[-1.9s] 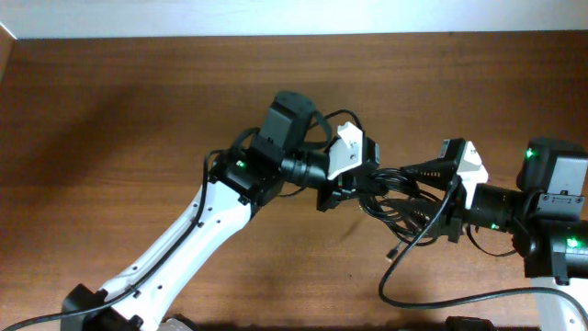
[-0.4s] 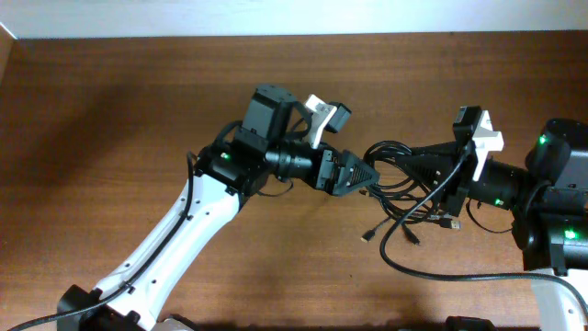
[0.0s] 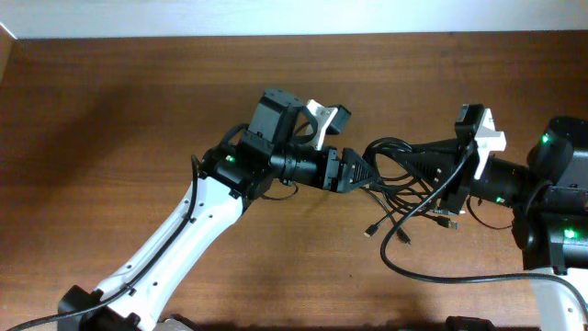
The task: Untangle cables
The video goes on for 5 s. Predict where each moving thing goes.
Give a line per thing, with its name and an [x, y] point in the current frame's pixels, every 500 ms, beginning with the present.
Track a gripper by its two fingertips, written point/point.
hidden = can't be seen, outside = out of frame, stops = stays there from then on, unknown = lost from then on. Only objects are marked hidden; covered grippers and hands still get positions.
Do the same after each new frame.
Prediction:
tangled black cables: [402, 184] [404, 181] [409, 182] [399, 186] [358, 184] [355, 187] [363, 193] [369, 198] [366, 190] [375, 183] [383, 182]
robot's left gripper: [352, 172]/[376, 176] [364, 167]/[389, 171] [383, 168]/[384, 168] [379, 167]/[380, 168] [329, 170]/[329, 170] [347, 172]/[347, 172] [344, 170]/[344, 171] [347, 177]/[348, 178] [332, 176]/[332, 176] [331, 175]/[331, 175] [295, 184]/[336, 158]
robot's right gripper: [400, 152]/[400, 151] [400, 150]/[400, 149] [400, 149]/[400, 149] [391, 177]/[407, 129] [390, 173]/[414, 137] [381, 201]/[405, 175] [382, 207]/[405, 186] [396, 195]/[396, 194] [396, 182]/[396, 182] [413, 177]/[413, 177] [416, 166]/[416, 166]

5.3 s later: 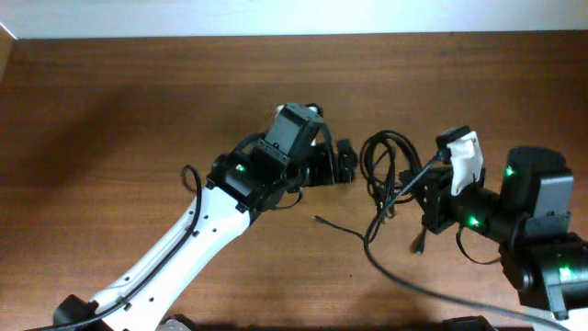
tangled black cables: [389, 182] [378, 186] [368, 189] [358, 193] [353, 193] [356, 192] [368, 190] [393, 182] [393, 187] [388, 192] [382, 195]
robot's left gripper: [312, 167]/[358, 162] [312, 156]/[345, 168] [335, 167]/[339, 170] [335, 168]/[338, 170] [324, 163]/[327, 165] [335, 170]/[338, 172] [333, 168]/[337, 170] [323, 169]/[336, 176] [333, 145]/[356, 171] [363, 140]/[377, 180] [372, 162]/[372, 162]
robot's right gripper: [402, 176]/[402, 176] [388, 182]/[388, 182] [378, 192]/[378, 192] [382, 183]/[385, 177] [384, 185]/[419, 159] [381, 184]/[394, 170] [386, 171]/[386, 171] [419, 157]/[419, 157] [415, 163]/[415, 163] [400, 165]/[400, 165] [396, 169]/[400, 164]

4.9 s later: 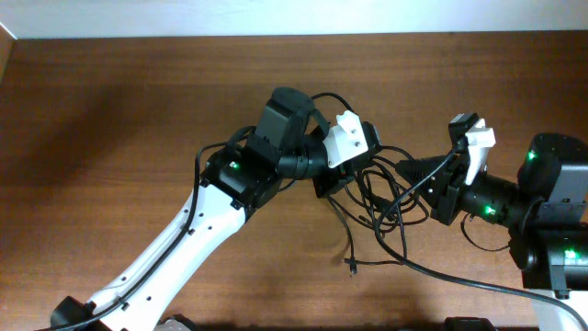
tangled black cables: [383, 197] [380, 190] [376, 183] [378, 186] [379, 187] [377, 186] [373, 183] [372, 181] stops
robot's left gripper: [372, 162]/[372, 162] [362, 140]/[362, 140] [365, 145]/[365, 145] [369, 156]/[369, 156] [371, 150]/[371, 150] [371, 151]/[371, 151] [360, 160]/[360, 160] [354, 152]/[356, 156] [345, 139]/[362, 166] [350, 148]/[352, 151] [350, 148]/[350, 149]
robot's right gripper: [398, 166]/[399, 166] [382, 194]/[410, 170] [388, 188]/[412, 166] [391, 185]/[413, 164] [394, 188]/[402, 178] [394, 180]/[395, 179] [389, 164]/[389, 163] [388, 167]/[388, 166] [388, 168]/[388, 168] [387, 171]/[387, 171] [381, 186]/[397, 162]

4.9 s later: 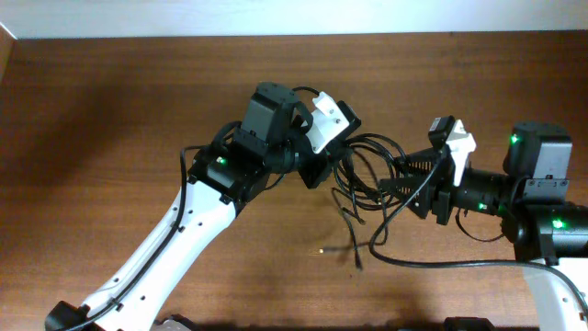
tangled black cables: [368, 181] [374, 174] [379, 167] [385, 167] [390, 166] [389, 165] [379, 165] [374, 173] [371, 166] [368, 159] [365, 152]
robot's left gripper: [350, 149]/[350, 150] [354, 139]/[354, 140] [356, 134]/[357, 135] [368, 148]/[368, 149] [357, 141]/[357, 142] [343, 139]/[344, 139] [326, 126]/[332, 130] [312, 123]/[343, 143] [342, 152]/[352, 170] [345, 152]/[345, 152] [355, 143]/[356, 143]
robot's right gripper: [382, 183]/[393, 163] [389, 192]/[413, 172] [390, 191]/[414, 173] [414, 158]/[447, 155] [423, 160]/[459, 163] [423, 161]/[428, 161] [404, 165]/[405, 165] [401, 164]/[402, 164] [395, 166]/[395, 165] [385, 178]/[417, 161] [386, 179]/[420, 163]

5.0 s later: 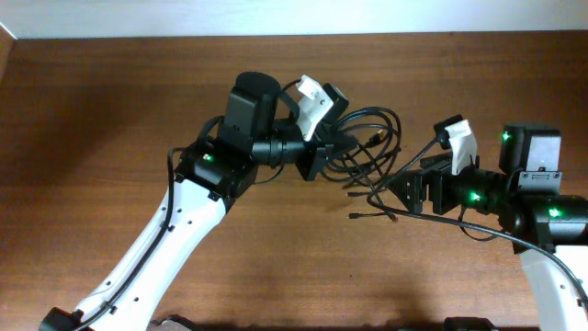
tangled black cables: [365, 152] [388, 186] [393, 184] [397, 172] [397, 172] [390, 171] [381, 165] [372, 158] [359, 166] [346, 174] [334, 175]
robot's left gripper: [355, 143]/[356, 143] [381, 177]/[381, 178] [371, 164]/[375, 182] [292, 155]/[332, 176] [257, 157]/[304, 168] [257, 158]/[304, 168] [281, 161]/[324, 177] [306, 153]/[343, 178] [308, 147]/[344, 175] [328, 121]/[358, 155] [345, 140]/[345, 140]
robot's right gripper: [386, 179]/[420, 163] [404, 160]/[447, 152] [424, 157]/[465, 155] [410, 165]/[455, 163] [377, 158]/[409, 158] [356, 161]/[358, 160] [377, 137]/[377, 137] [381, 161]/[381, 161] [379, 164]/[379, 164] [366, 179]/[366, 179] [350, 197]/[349, 193]

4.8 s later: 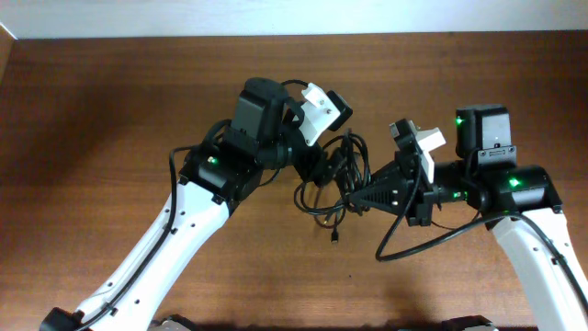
tangled black cables: [338, 179] [329, 168] [310, 164] [319, 156] [342, 166] [335, 171] [332, 175] [332, 173] [340, 172] [342, 174] [334, 167]
robot's left gripper: [334, 126]/[357, 155] [324, 130]/[324, 130] [286, 136]/[286, 136] [294, 136]/[294, 136] [321, 155]/[321, 155] [312, 163]/[312, 163] [310, 163]/[310, 163] [306, 160]/[306, 160] [324, 160]/[324, 160] [312, 152]/[312, 152] [283, 153]/[283, 153]
robot's right gripper: [351, 194]/[351, 194] [350, 189]/[355, 180] [371, 178]/[390, 174] [352, 181]/[382, 174] [371, 168]/[411, 171] [398, 167]/[445, 177] [376, 165]/[410, 166] [375, 174]/[404, 164] [374, 174]/[390, 159] [384, 175]/[384, 175] [400, 172]/[400, 172]

